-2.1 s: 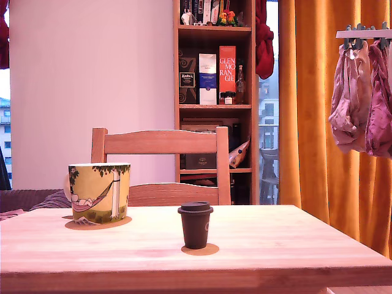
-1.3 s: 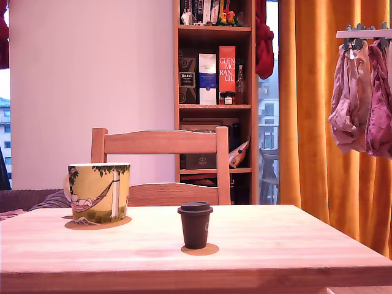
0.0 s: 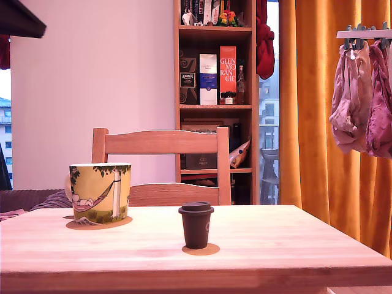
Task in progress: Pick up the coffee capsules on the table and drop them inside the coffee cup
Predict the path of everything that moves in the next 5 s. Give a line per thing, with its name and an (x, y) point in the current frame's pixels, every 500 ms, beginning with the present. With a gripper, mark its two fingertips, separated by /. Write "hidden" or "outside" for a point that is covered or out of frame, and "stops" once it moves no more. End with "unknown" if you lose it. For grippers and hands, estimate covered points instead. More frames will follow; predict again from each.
gripper: (44, 34)/(44, 34) (59, 42)/(59, 42) (67, 71)/(67, 71) (70, 88)/(74, 85) (96, 133)/(116, 127) (127, 145)/(146, 142) (148, 203)/(167, 209) (177, 211)/(200, 214) (200, 207)/(224, 209) (204, 218)/(228, 220) (208, 219)/(224, 220)

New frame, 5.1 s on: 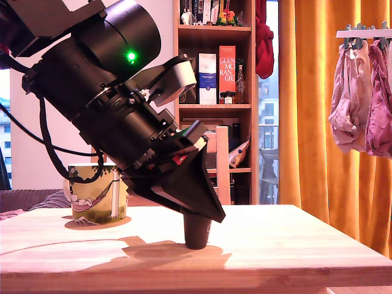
black coffee capsule: (197, 225) (197, 164) (176, 110) (126, 96) (98, 122) (96, 153) (93, 158) (87, 158) (89, 157) hidden hidden
gripper: (208, 219)/(225, 220) (208, 162)/(224, 158) (187, 95)/(203, 88) (129, 93)/(143, 89) (100, 115)/(114, 112) (103, 153)/(117, 151) (103, 153)/(117, 152) (94, 152)/(107, 151) (95, 152)/(108, 151) (95, 151)/(118, 148) (97, 147)/(114, 145)

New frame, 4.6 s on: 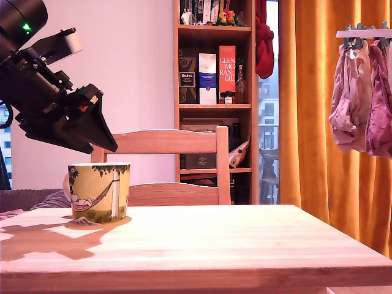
cream coffee capsule: hidden hidden hidden hidden (115, 209) (119, 219) stops
gripper: (95, 151)/(118, 148) (97, 135)/(110, 132) (84, 86)/(84, 86) (48, 62)/(49, 62) (3, 94)/(3, 94) outside (30, 78)/(30, 78) (46, 78)/(46, 78) (38, 110)/(39, 110) (22, 128)/(23, 128) (19, 129)/(27, 127)

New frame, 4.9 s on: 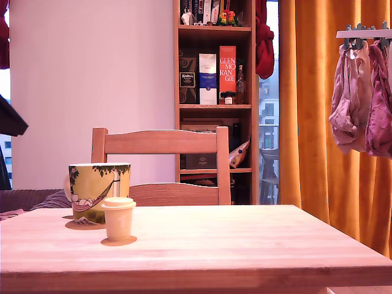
cream coffee capsule: (119, 219) (119, 219) (119, 219) (119, 219) (119, 219) (119, 219) (120, 217) (126, 210) (114, 173) (102, 135) (97, 123)
gripper: (21, 128)/(24, 127) (15, 138)/(44, 130) (52, 128)/(84, 121) (92, 145)/(119, 142) (107, 186)/(134, 189) (112, 215)/(138, 221) (112, 218)/(135, 224) (124, 213)/(134, 215) (129, 138)/(139, 137) (91, 118)/(102, 116) (98, 132)/(109, 130)

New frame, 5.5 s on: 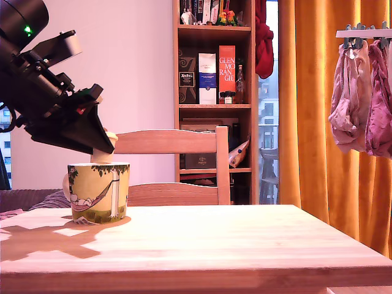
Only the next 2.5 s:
gripper: (102, 152)/(113, 150) (100, 154)/(111, 152) (97, 154)/(109, 152) (91, 159)/(115, 155) (82, 111)/(87, 109) (49, 87)/(50, 87)

